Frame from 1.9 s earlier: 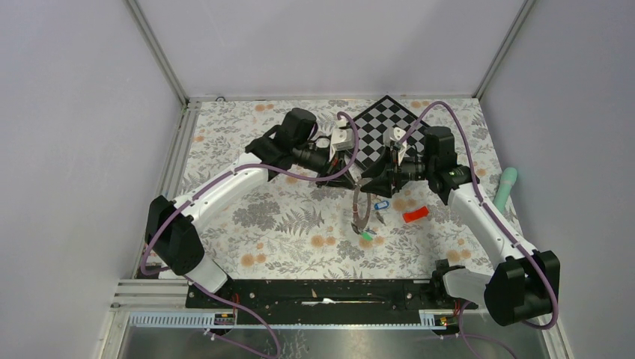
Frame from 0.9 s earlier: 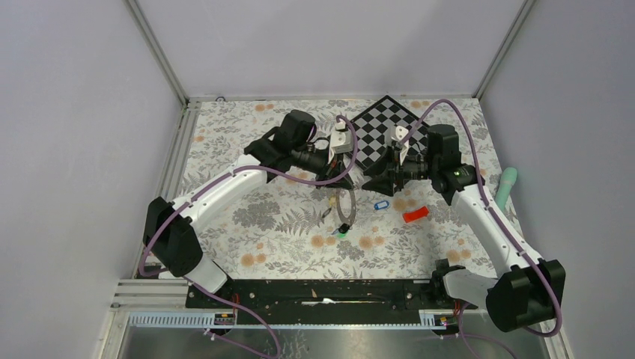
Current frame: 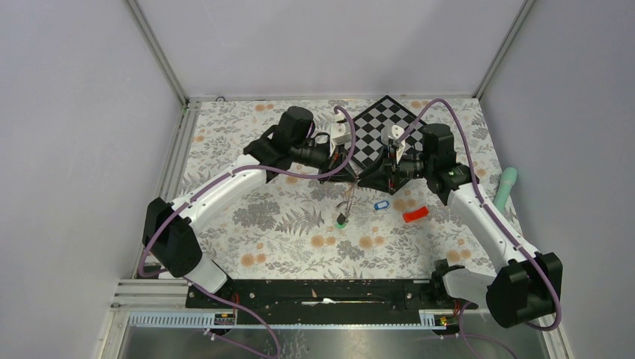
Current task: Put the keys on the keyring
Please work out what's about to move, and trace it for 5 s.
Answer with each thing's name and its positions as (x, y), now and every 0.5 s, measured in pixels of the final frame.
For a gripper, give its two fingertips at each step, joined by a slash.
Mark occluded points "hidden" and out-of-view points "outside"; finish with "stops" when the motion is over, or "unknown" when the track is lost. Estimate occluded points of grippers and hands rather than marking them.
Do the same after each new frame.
large metal keyring with tagged keys: (347, 202) (344, 207) (355, 203) (349, 202) (344, 200) (345, 200) (351, 202) (343, 209) (339, 213) (348, 213) (354, 215)
robot's left gripper: (358, 180)/(358, 180) (357, 180)/(357, 180) (355, 175)/(355, 182) (346, 172)/(345, 185) (349, 170)/(349, 176) (351, 175)/(351, 177) (351, 180)/(351, 180) (341, 192)/(341, 192) (339, 191)/(339, 191) (352, 194)/(352, 194) (354, 193)/(354, 193)
robot's right gripper: (357, 183)/(357, 178) (356, 181)/(356, 181) (356, 182)/(356, 182) (351, 178)/(351, 178) (351, 175)/(351, 175) (351, 175)/(351, 175) (352, 178)/(352, 178) (357, 196)/(358, 183) (357, 195)/(358, 182) stops

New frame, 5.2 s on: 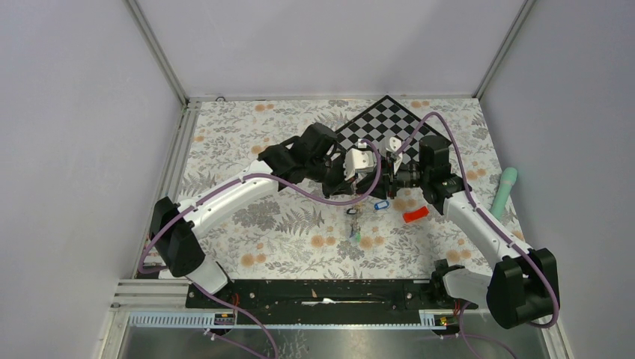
large metal keyring with tagged keys: (355, 216) (353, 211) (343, 185) (346, 188) (351, 193) (352, 194) (350, 195) (338, 197) (326, 200) stops
robot's left gripper: (354, 193)/(354, 193) (352, 189)/(352, 192) (341, 163)/(342, 173) (346, 157)/(347, 166) (348, 160)/(349, 165) (350, 164)/(350, 166) (347, 170)/(347, 170) (333, 169)/(333, 170) (327, 172)/(327, 172) (320, 177)/(320, 177) (320, 179)/(320, 180)
robot's right gripper: (355, 191)/(356, 186) (354, 188)/(354, 188) (349, 163)/(349, 163) (350, 164)/(350, 164) (350, 164)/(350, 164) (350, 164)/(350, 164) (350, 169)/(350, 165) (358, 186)/(361, 170) (364, 190)/(369, 174) (375, 196)/(382, 181) (387, 213)/(394, 201)

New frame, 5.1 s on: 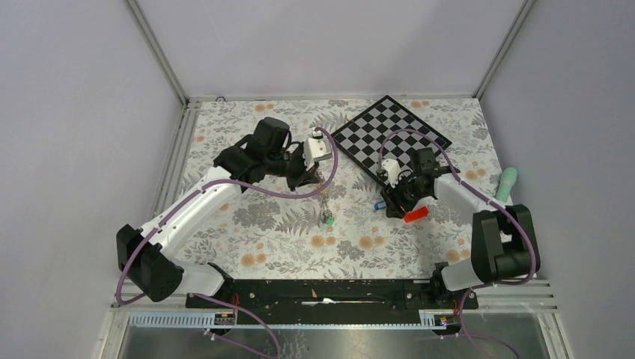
large metal keyring with tagged keys: (323, 200) (320, 204) (321, 204) (321, 204) (321, 202) (327, 205) (334, 208) (339, 206) stops
key with blue tag: (381, 205) (380, 205) (379, 205) (380, 203) (378, 198) (367, 191) (357, 187) (355, 186) stops
robot's left gripper: (320, 180)/(320, 180) (321, 181)/(321, 181) (321, 182)/(321, 182) (321, 181)/(321, 182) (321, 180)/(321, 181) (325, 179)/(325, 180) (335, 187)/(335, 187) (344, 183)/(344, 183) stops
robot's right gripper: (387, 215)/(395, 205) (386, 210)/(394, 203) (386, 207)/(389, 205) (387, 197)/(387, 197) (380, 195)/(380, 195) (368, 188)/(368, 188) (356, 181)/(356, 181) (351, 183)/(351, 183) stops

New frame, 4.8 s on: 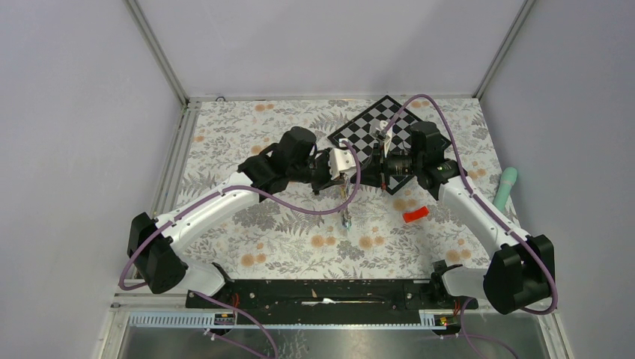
key with blue tag: (352, 184) (351, 185) (352, 188) (352, 191) (353, 194) (354, 194) (354, 195) (354, 194) (355, 198) stops
robot's left gripper: (344, 182)/(344, 182) (345, 182)/(345, 182) (345, 183)/(345, 183) (346, 181)/(346, 181) (351, 186)/(351, 186) (351, 185)/(351, 185) (351, 183)/(351, 183) (351, 183)/(351, 184) (347, 179)/(347, 194) (352, 181)/(351, 192) (354, 185)/(353, 192)
robot's right gripper: (350, 180)/(350, 180) (350, 180)/(350, 180) (350, 184)/(351, 183) (353, 191)/(354, 179) (354, 188)/(355, 176) (353, 186)/(353, 180) (352, 186)/(352, 184) (353, 185)/(353, 185) (355, 190)/(355, 190) stops

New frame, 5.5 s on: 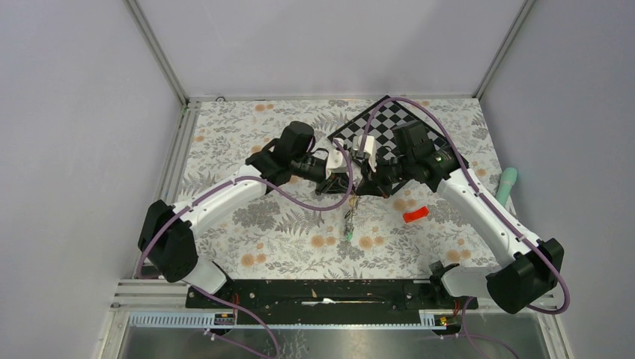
robot's left gripper: (355, 189)/(355, 192) (356, 189)/(356, 190) (354, 186)/(354, 186) (354, 181)/(354, 181) (354, 182)/(354, 182) (350, 169)/(349, 186) (354, 187)/(352, 200) (355, 194)/(354, 198) (354, 195)/(354, 197) (353, 191)/(353, 191) (351, 186)/(351, 186)
robot's right gripper: (356, 193)/(356, 193) (357, 193)/(357, 191) (357, 187)/(359, 175) (354, 189)/(355, 181) (354, 185)/(354, 185) (353, 196)/(353, 196) (354, 196)/(354, 196) (354, 196)/(354, 196) (354, 196)/(354, 196) (353, 195)/(354, 193) (355, 187)/(356, 181)

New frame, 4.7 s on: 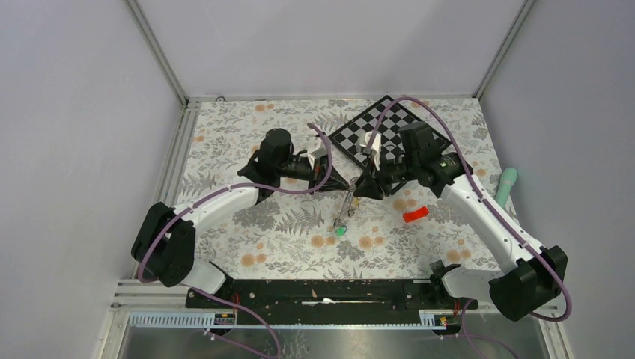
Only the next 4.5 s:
robot's left gripper: (350, 188)/(350, 188) (351, 183)/(351, 183) (350, 182)/(350, 182) (350, 181)/(350, 181) (350, 180)/(350, 180) (350, 180)/(350, 180) (350, 171)/(349, 182) (354, 181)/(352, 192) (354, 187)/(353, 192) (355, 189)/(355, 189)
robot's right gripper: (354, 194)/(355, 185) (354, 186)/(354, 185) (352, 191)/(353, 186) (353, 186)/(354, 177) (351, 183)/(352, 178) (350, 181)/(350, 181) (354, 185)/(354, 185) stops

